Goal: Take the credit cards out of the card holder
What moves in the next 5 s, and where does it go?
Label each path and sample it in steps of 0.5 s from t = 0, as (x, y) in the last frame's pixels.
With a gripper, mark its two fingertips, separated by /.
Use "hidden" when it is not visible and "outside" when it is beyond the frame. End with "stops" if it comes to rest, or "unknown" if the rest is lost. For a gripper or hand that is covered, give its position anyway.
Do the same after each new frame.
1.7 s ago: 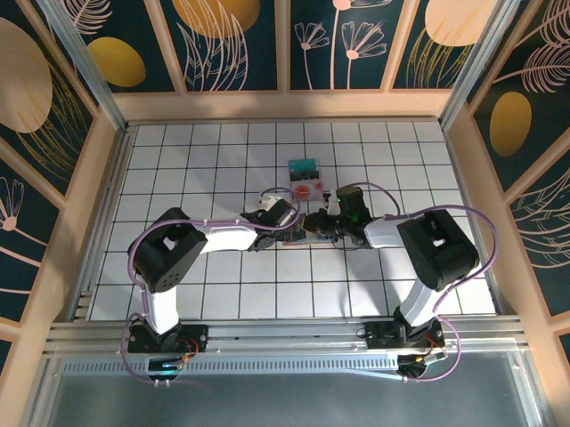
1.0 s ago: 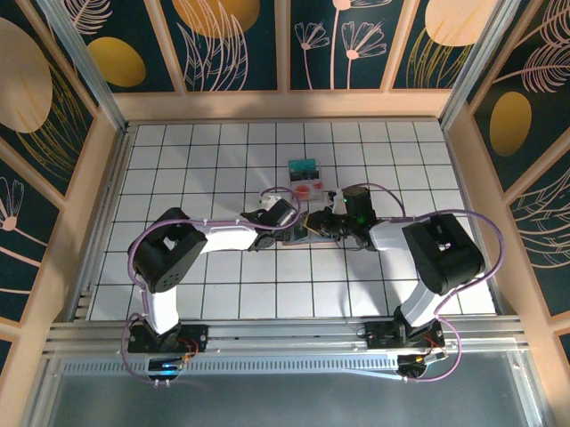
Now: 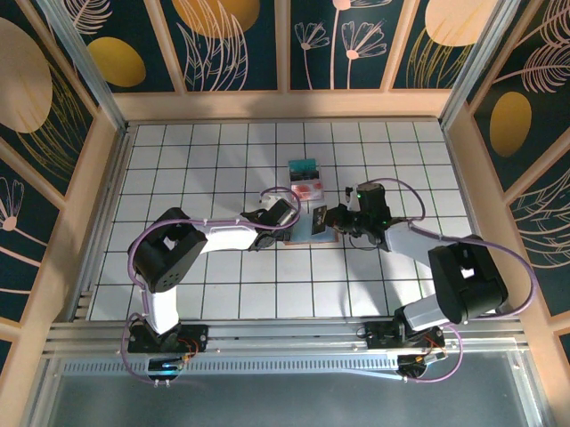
black credit card: (319, 220) (317, 205) (316, 191) (315, 185) (315, 181) (313, 176) (309, 170) (305, 167) (305, 172) stops
robot's left gripper: (253, 221)/(282, 225) (261, 205)/(292, 207) (281, 183)/(303, 184) (299, 183)/(310, 185) (309, 182)/(309, 182) (301, 169)/(301, 169) (302, 172)/(302, 172) (300, 168)/(300, 168) (301, 170)/(301, 170) stops
robot's right gripper: (324, 219)/(324, 219) (327, 207)/(327, 207) (322, 190)/(322, 190) (320, 185)/(320, 185) (320, 183)/(320, 183) (324, 185)/(330, 188) (337, 188)/(350, 194) (341, 185)/(355, 192) stops

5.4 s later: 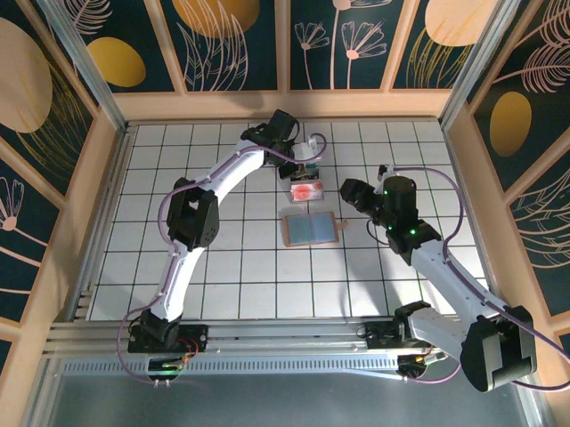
robot's left gripper: (302, 166)/(303, 170) (284, 146)/(292, 161) (243, 151)/(273, 167) (217, 185)/(248, 182) (209, 194)/(238, 184) (210, 196)/(239, 186) (212, 198)/(240, 189) stops
robot's right gripper: (344, 184)/(358, 191) (343, 186)/(356, 192) (324, 198)/(338, 203) (297, 215)/(312, 216) (290, 232)/(304, 230) (289, 235)/(307, 232) (291, 237)/(305, 234) (293, 236)/(298, 236) (296, 232)/(304, 231) (309, 233)/(318, 232) (316, 230)/(324, 230)

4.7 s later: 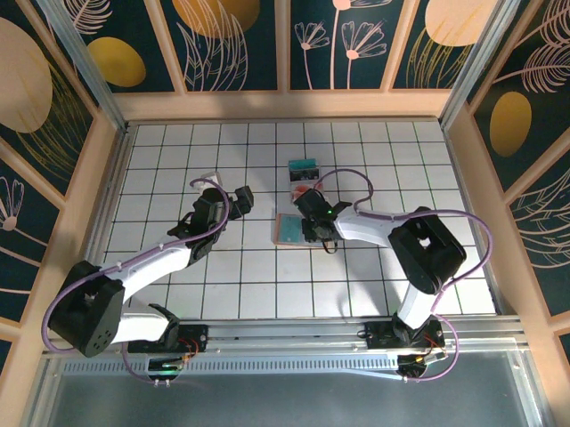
robot's left gripper: (215, 198)/(243, 189) (216, 197)/(245, 189) (219, 197)/(250, 192) (239, 212)/(270, 218) (248, 220)/(277, 227) stops
robot's right gripper: (312, 232)/(321, 232) (320, 229)/(329, 228) (330, 218)/(340, 217) (316, 219)/(322, 220) (306, 224)/(311, 225) (302, 227)/(308, 228) stops

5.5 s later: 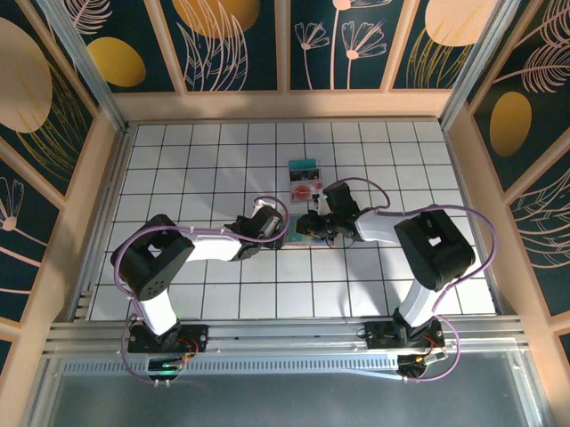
teal credit card: (297, 229) (297, 228) (299, 227) (302, 226) (306, 225) (312, 224) (319, 220) (322, 213) (323, 200) (319, 190) (314, 181)
robot's left gripper: (250, 224)/(278, 230) (249, 224)/(278, 231) (249, 225)/(278, 231) (249, 225)/(278, 231) (249, 225)/(278, 231) (249, 225)/(278, 231) (250, 227)/(279, 232) (250, 227)/(279, 231) (250, 209)/(281, 210) (247, 192)/(276, 188) (266, 188)/(291, 186)
robot's right gripper: (296, 230)/(299, 232) (297, 227)/(300, 229) (301, 224)/(303, 226) (304, 224)/(306, 225) (309, 225)/(310, 226) (316, 226)/(316, 226) (322, 221)/(322, 221) (326, 215)/(326, 215) (326, 201)/(326, 201) (325, 189)/(326, 189) (320, 185)/(321, 185)

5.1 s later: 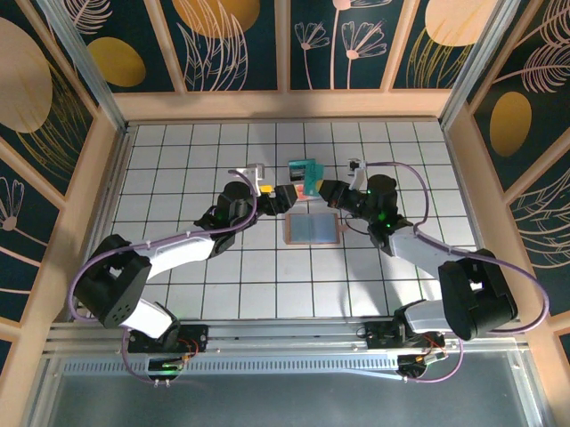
teal credit card: (313, 180) (306, 181) (305, 181) (304, 180) (304, 173) (304, 161) (308, 159) (307, 161) (307, 162) stops
robot's left gripper: (271, 187)/(294, 187) (283, 181)/(296, 181) (291, 180)/(300, 180) (300, 179)/(300, 179) (296, 171)/(296, 171) (300, 160)/(300, 160) (305, 157)/(305, 157) (306, 156)/(306, 156) (306, 159)/(306, 159) (304, 165)/(304, 165) (303, 167)/(303, 167)
robot's right gripper: (318, 184)/(318, 184) (310, 184)/(310, 184) (308, 185)/(308, 185) (309, 184)/(309, 184) (318, 181)/(325, 182) (335, 181)/(352, 186) (343, 184)/(368, 194) (347, 184)/(373, 197) stops

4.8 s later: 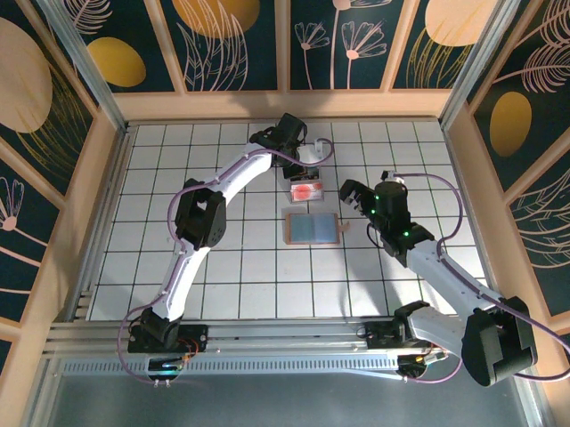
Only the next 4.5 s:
robot's left gripper: (303, 167)/(303, 167) (303, 166)/(303, 166) (303, 158)/(303, 161) (301, 148)/(302, 152) (291, 127)/(300, 139) (255, 126)/(281, 143) (220, 154)/(254, 160) (204, 184)/(236, 177) (206, 189)/(237, 181) (208, 191)/(239, 183)
robot's right gripper: (349, 185)/(374, 198) (348, 185)/(374, 198) (346, 186)/(372, 199) (346, 186)/(371, 198) (346, 185)/(370, 197) (341, 191)/(363, 201) (317, 201)/(337, 206) (297, 223)/(313, 222) (293, 229)/(310, 227) (291, 232)/(308, 229)

